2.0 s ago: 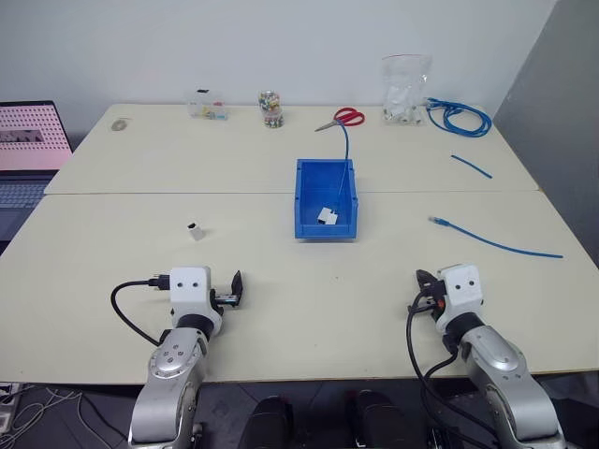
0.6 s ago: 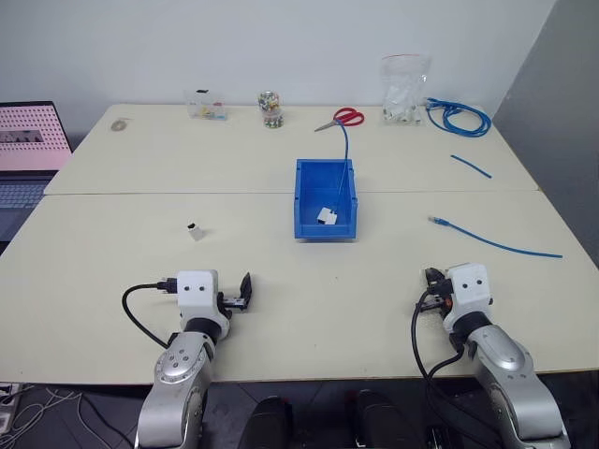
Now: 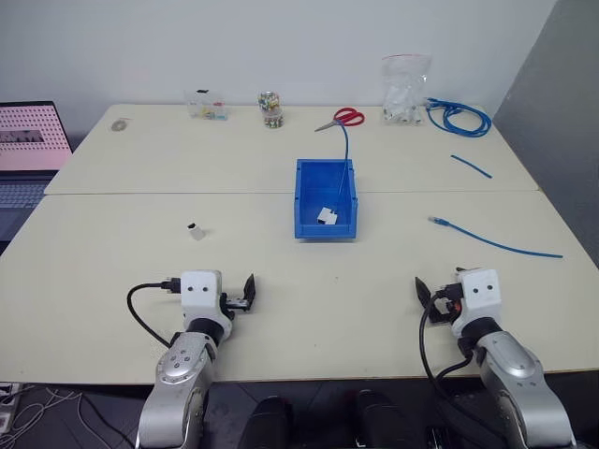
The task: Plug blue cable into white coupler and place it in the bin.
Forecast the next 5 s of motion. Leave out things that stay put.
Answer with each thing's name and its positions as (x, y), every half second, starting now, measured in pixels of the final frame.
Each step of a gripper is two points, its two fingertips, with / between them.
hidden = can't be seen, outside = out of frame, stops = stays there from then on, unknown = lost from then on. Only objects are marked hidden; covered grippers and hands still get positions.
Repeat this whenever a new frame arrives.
blue network cable with plug: (494, 243) (494, 243) (494, 243) (492, 245) (485, 251) (470, 256) (352, 273) (337, 297) stops
left gripper: (207, 273)/(253, 273) (347, 246)/(369, 283) (373, 234)/(395, 269) (369, 235)/(391, 269) (373, 236)/(394, 269) (352, 239)/(373, 275) (236, 316)/(271, 345) (228, 314)/(268, 337) (260, 296)/(272, 334) (275, 290)/(277, 318) (278, 308)/(280, 316)
right gripper: (416, 276)/(457, 268) (444, 249)/(479, 228) (438, 231)/(463, 213) (446, 234)/(463, 222) (461, 230)/(463, 226) (431, 235)/(434, 232) (317, 277)/(319, 273) (308, 310)/(308, 287) (343, 324)/(356, 287) (355, 311)/(374, 281) (357, 310)/(376, 280)

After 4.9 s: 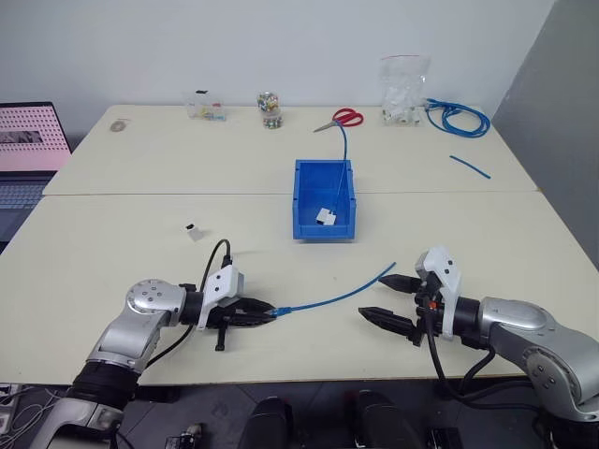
blue network cable with plug: (335, 298) (343, 283) (363, 272) (383, 261) (397, 258) (396, 252) (394, 247) (398, 240) (403, 233) (406, 229) (407, 225)
white coupler: (196, 231) (196, 231) (196, 231) (196, 231) (196, 231) (196, 231) (196, 231) hidden hidden hidden (281, 271)
left gripper: (275, 309)/(277, 317) (291, 304)/(293, 310) (309, 299)/(311, 304) (327, 293)/(330, 297) (341, 292)/(343, 296) (336, 293)/(340, 301) (306, 305)/(317, 329) (263, 275)/(276, 289) (220, 245)/(235, 250) (209, 233)/(219, 234) (267, 263)/(275, 270)
right gripper: (358, 310)/(377, 279) (355, 313)/(372, 286) (349, 301)/(360, 283) (344, 290)/(349, 280) (340, 282)/(342, 278) (341, 274)/(343, 272) (343, 267)/(345, 264) (346, 261)/(348, 258) (348, 254)/(350, 252) (350, 252)/(351, 250) (347, 256)/(348, 254)

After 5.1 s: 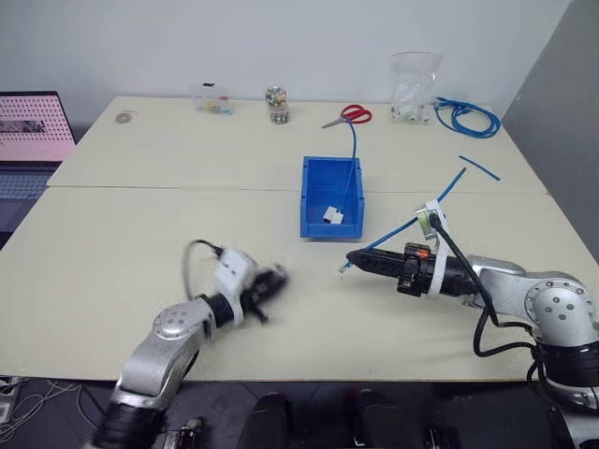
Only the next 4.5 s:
blue network cable with plug: (407, 224) (388, 228) (379, 232) (380, 232) (376, 231) (362, 234) (354, 236) (362, 215) (374, 189) (386, 164)
white coupler: (281, 271) (333, 300) (332, 305) (332, 306) (329, 305) (330, 305) (328, 308) (327, 279) (326, 241) (325, 204)
left gripper: (279, 269)/(286, 278) (335, 297)/(338, 313) (333, 300)/(338, 318) (333, 301)/(337, 318) (331, 301)/(335, 317) (331, 301)/(336, 317) (330, 303)/(335, 319) (311, 281)/(325, 296) (286, 252)/(314, 266) (262, 223)/(302, 237)
right gripper: (346, 257)/(347, 254) (331, 291)/(333, 283) (326, 296)/(328, 286) (329, 298)/(330, 290) (327, 298)/(328, 290) (326, 301)/(326, 294) (324, 305)/(324, 297) (331, 267)/(332, 260) (342, 218)/(343, 213) (352, 169)/(354, 166)

